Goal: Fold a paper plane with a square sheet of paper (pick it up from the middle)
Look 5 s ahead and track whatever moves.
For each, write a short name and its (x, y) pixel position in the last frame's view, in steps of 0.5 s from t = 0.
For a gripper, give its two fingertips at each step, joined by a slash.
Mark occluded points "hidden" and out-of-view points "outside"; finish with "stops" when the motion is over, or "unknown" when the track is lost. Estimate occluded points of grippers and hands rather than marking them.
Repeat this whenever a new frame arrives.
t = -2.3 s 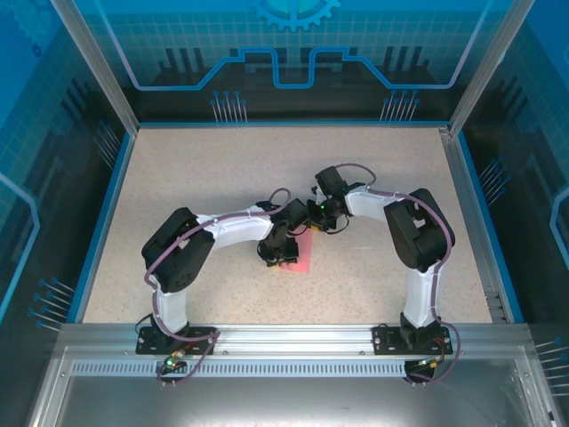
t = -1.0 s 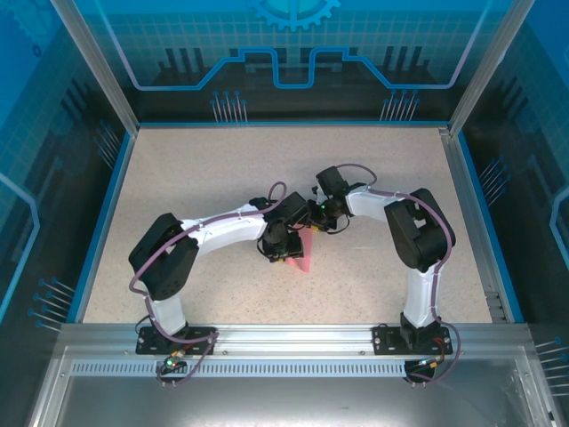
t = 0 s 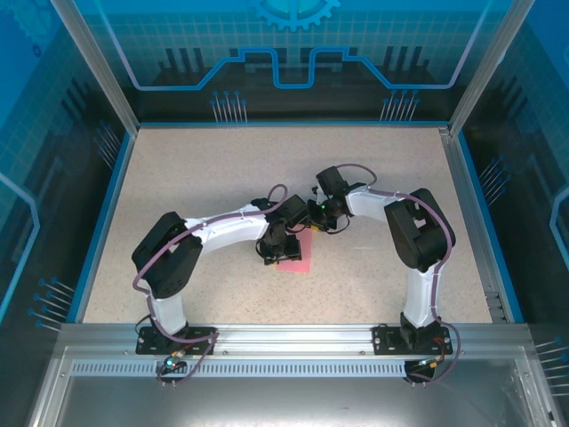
robot's left gripper: (278, 263)/(293, 261) (275, 267)/(293, 265) (276, 267)/(287, 266) (279, 264)/(286, 264) (279, 262)/(288, 261) (280, 261)/(291, 260) (280, 263)/(290, 262) (277, 264)/(289, 262) (277, 263)/(290, 262) (254, 252)/(273, 245) (231, 252)/(252, 239)
robot's right gripper: (301, 226)/(309, 228) (301, 226)/(308, 228) (301, 226)/(308, 228) (301, 226)/(309, 228) (301, 226)/(309, 228) (301, 226)/(309, 228) (301, 226)/(309, 228) (301, 226)/(309, 228) (301, 226)/(309, 228) (296, 226)/(307, 226) (282, 247)/(305, 236)

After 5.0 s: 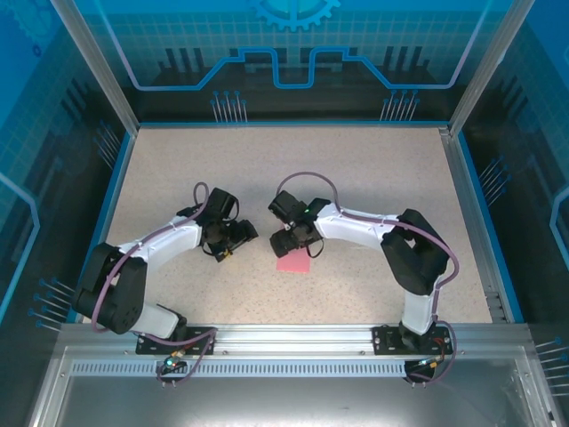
robot's left gripper: (231, 252)/(252, 239) (230, 252)/(251, 237) (229, 252)/(251, 237) (229, 252)/(251, 237) (230, 252)/(251, 237) (253, 245)/(271, 231) (276, 245)/(289, 232) (279, 246)/(289, 236) (280, 247)/(288, 239) (280, 247)/(288, 240) (281, 253)/(291, 245)
robot's right gripper: (281, 248)/(305, 237) (277, 262)/(302, 248) (281, 265)/(304, 250) (283, 263)/(304, 250) (285, 258)/(304, 250) (288, 254)/(304, 250) (286, 253)/(301, 250) (285, 254)/(301, 250) (289, 246)/(303, 241) (298, 226)/(305, 226) (299, 229)/(306, 229)

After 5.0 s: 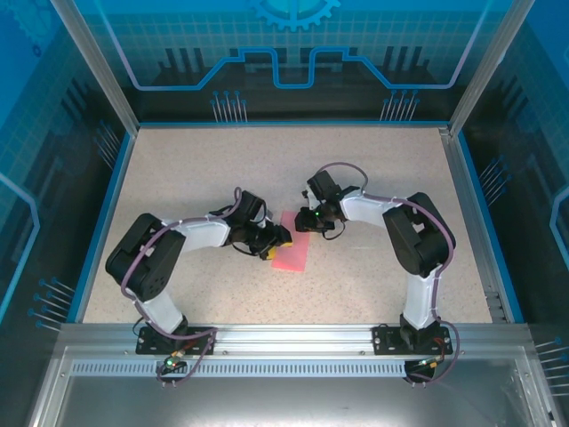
robot's left gripper: (281, 253)/(291, 245) (289, 249)/(299, 242) (291, 247)/(302, 239) (287, 255)/(295, 249) (295, 245)/(303, 239) stops
robot's right gripper: (299, 229)/(306, 229) (299, 229)/(306, 229) (299, 228)/(306, 229) (299, 229)/(307, 229) (299, 229)/(307, 229) (301, 224)/(310, 226) (306, 238)/(314, 239) (304, 240)/(310, 241) stops

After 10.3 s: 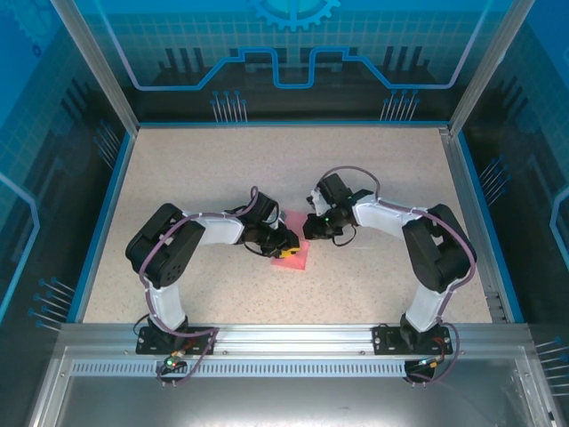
robot's left gripper: (294, 253)/(299, 250) (294, 252)/(298, 250) (290, 242)/(295, 239) (286, 244)/(292, 241) (275, 239)/(281, 234) (285, 234)/(290, 231) (287, 244)/(290, 242) stops
robot's right gripper: (306, 236)/(308, 236) (305, 245)/(306, 245) (305, 246)/(306, 246) (305, 246)/(307, 246) (305, 246)/(307, 246) (305, 246)/(307, 246) (305, 246)/(306, 246) (295, 242)/(296, 242) (293, 256)/(294, 256) (295, 260)/(296, 260) (297, 262)/(298, 262)

